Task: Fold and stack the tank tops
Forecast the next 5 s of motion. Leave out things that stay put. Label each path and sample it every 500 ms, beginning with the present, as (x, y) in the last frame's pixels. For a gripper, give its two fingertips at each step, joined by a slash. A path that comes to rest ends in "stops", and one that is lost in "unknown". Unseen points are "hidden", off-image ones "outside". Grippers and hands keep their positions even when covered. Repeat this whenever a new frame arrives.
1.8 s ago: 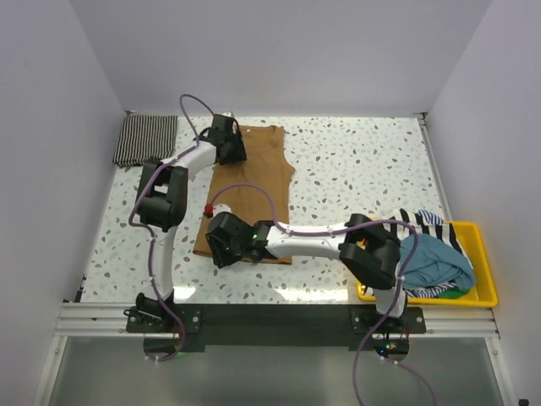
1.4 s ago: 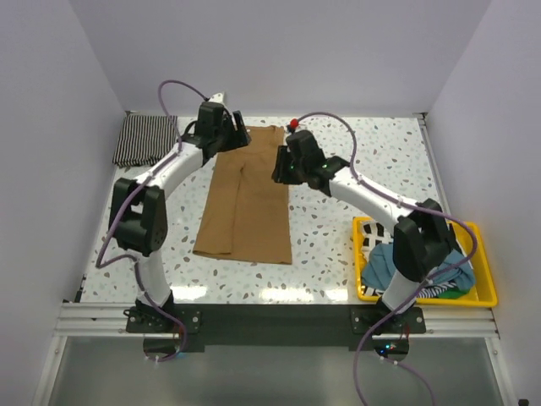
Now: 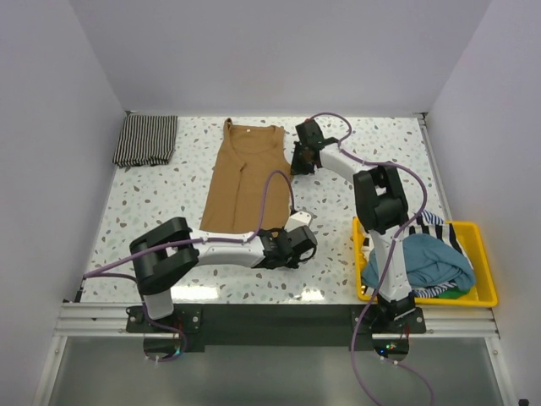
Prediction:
brown tank top: (249, 196) (259, 198) (265, 199) (261, 199) stops
robot's left gripper: (289, 255)/(295, 258) (294, 268)/(294, 268) (291, 267)/(291, 267) (268, 259)/(268, 259) (254, 259)/(254, 259) (247, 260)/(247, 260) (242, 260)/(245, 260) (236, 237)/(247, 236) (206, 235)/(225, 231) (208, 244)/(224, 242) (206, 254)/(219, 251)
robot's right gripper: (293, 173)/(293, 173) (308, 179)/(308, 179) (316, 179)/(316, 179) (294, 163)/(294, 163) (274, 169)/(274, 169) (270, 168)/(270, 168) (266, 168)/(272, 168) (263, 166)/(274, 166) (268, 230)/(279, 228) (267, 261)/(281, 261) (261, 268)/(272, 269)

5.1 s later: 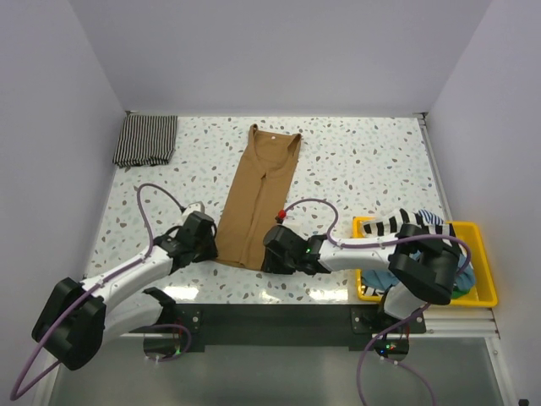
brown tank top: (258, 200) (261, 205) (265, 223) (267, 220) (266, 219) (264, 221) stops
robot's left gripper: (208, 253)/(216, 251) (229, 263)/(229, 263) (228, 279)/(228, 279) (239, 254)/(239, 254) (239, 243)/(239, 243) (227, 270)/(227, 270) (228, 281)/(228, 281) stops
robot's right gripper: (262, 268)/(271, 269) (281, 273)/(282, 273) (297, 292)/(298, 291) (291, 264)/(293, 264) (289, 261)/(295, 260) (282, 287)/(296, 284) (277, 296)/(290, 293) (280, 302)/(292, 299) (283, 300)/(297, 297) (286, 295)/(302, 294) (281, 292)/(291, 292)

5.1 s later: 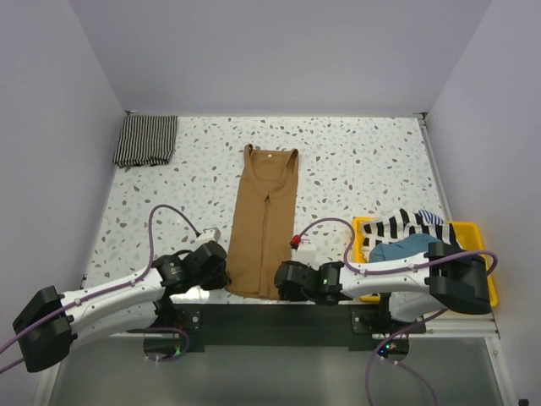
brown tank top: (263, 223) (264, 225) (267, 228) (268, 217) (267, 206) (268, 198) (268, 198) (267, 203) (264, 238) (265, 239) (263, 233)
robot's left gripper: (229, 282)/(229, 282) (231, 284)/(231, 284) (238, 289)/(238, 289) (240, 241)/(240, 241) (243, 203)/(243, 203) (243, 186)/(253, 183) (233, 181)/(244, 176) (229, 214)/(238, 210) (222, 221)/(231, 216) (229, 199)/(230, 198) (239, 189)/(239, 189)
robot's right gripper: (280, 292)/(290, 292) (286, 295)/(286, 295) (292, 295)/(292, 295) (288, 255)/(288, 255) (289, 213)/(289, 213) (289, 191)/(300, 191) (284, 188)/(297, 188) (272, 203)/(283, 202) (268, 240)/(284, 234) (285, 202)/(294, 201) (285, 189)/(288, 189)

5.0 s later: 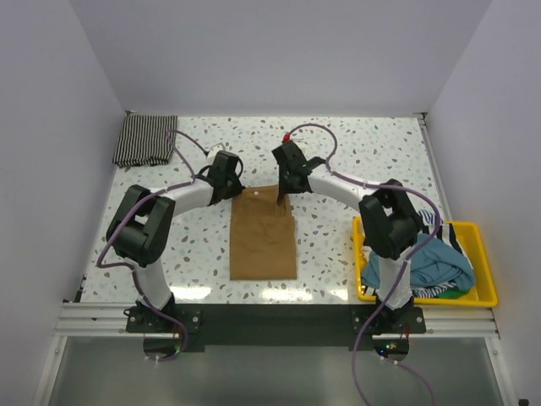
robot's left gripper: (239, 189)/(239, 189) (247, 186)/(247, 186) (254, 169)/(258, 168) (233, 174)/(242, 170) (221, 236)/(235, 232) (226, 269)/(240, 263) (232, 274)/(242, 268) (231, 277)/(241, 271) (236, 271)/(236, 271) (238, 293)/(238, 293) (243, 259)/(243, 259)
robot's right gripper: (285, 189)/(288, 189) (274, 189)/(276, 189) (272, 185)/(275, 186) (271, 178)/(280, 178) (302, 225)/(311, 225) (298, 267)/(308, 268) (292, 267)/(302, 270) (289, 266)/(297, 268) (294, 268)/(294, 268) (294, 290)/(294, 290) (291, 268)/(291, 268)

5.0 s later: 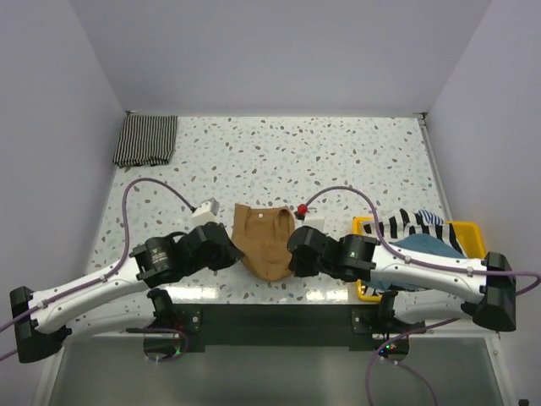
brown tank top: (265, 240) (264, 219) (263, 204) (263, 204) (264, 209) (249, 238) (251, 237) (253, 235) (254, 238) stops
robot's left gripper: (242, 254)/(242, 254) (236, 202)/(236, 202) (231, 165)/(243, 158) (236, 186)/(241, 183) (227, 222)/(233, 218) (211, 199)/(221, 192) (213, 236)/(226, 226) (216, 243)/(230, 232) (222, 242)/(235, 232) (222, 239)/(234, 230) (221, 233)/(233, 224)
robot's right gripper: (291, 265)/(291, 265) (295, 216)/(295, 216) (293, 179)/(311, 182) (280, 200)/(284, 200) (283, 217)/(285, 217) (243, 249)/(247, 250) (237, 253)/(242, 252) (232, 247)/(236, 246) (231, 250)/(235, 249) (235, 264)/(240, 262) (234, 268)/(238, 266)

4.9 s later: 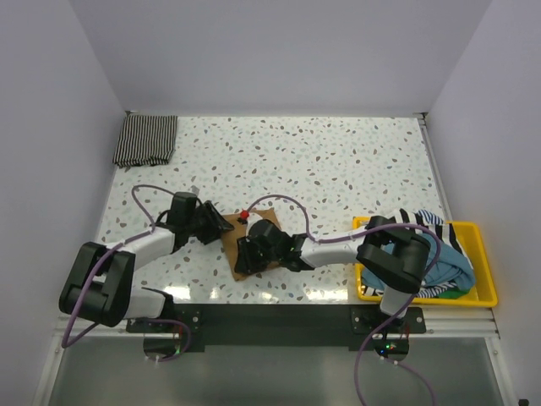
brown tank top: (253, 242) (253, 242) (253, 242) (252, 236) (228, 198) (208, 160) (186, 134) (169, 126) (158, 129) (148, 130) (141, 130)
robot's left gripper: (223, 234)/(232, 227) (211, 240)/(228, 230) (225, 248)/(239, 239) (234, 237)/(235, 237) (213, 196)/(214, 196) (191, 155)/(191, 155) (176, 120)/(176, 120) (156, 110)/(157, 110) (139, 113)/(140, 113) (120, 120)/(138, 117) (124, 114)/(143, 105)
robot's right gripper: (235, 270)/(239, 268) (233, 268)/(237, 266) (234, 268)/(237, 266) (227, 267)/(239, 262) (264, 208)/(286, 205) (274, 213)/(297, 207) (270, 216)/(291, 209) (264, 220)/(283, 213) stops

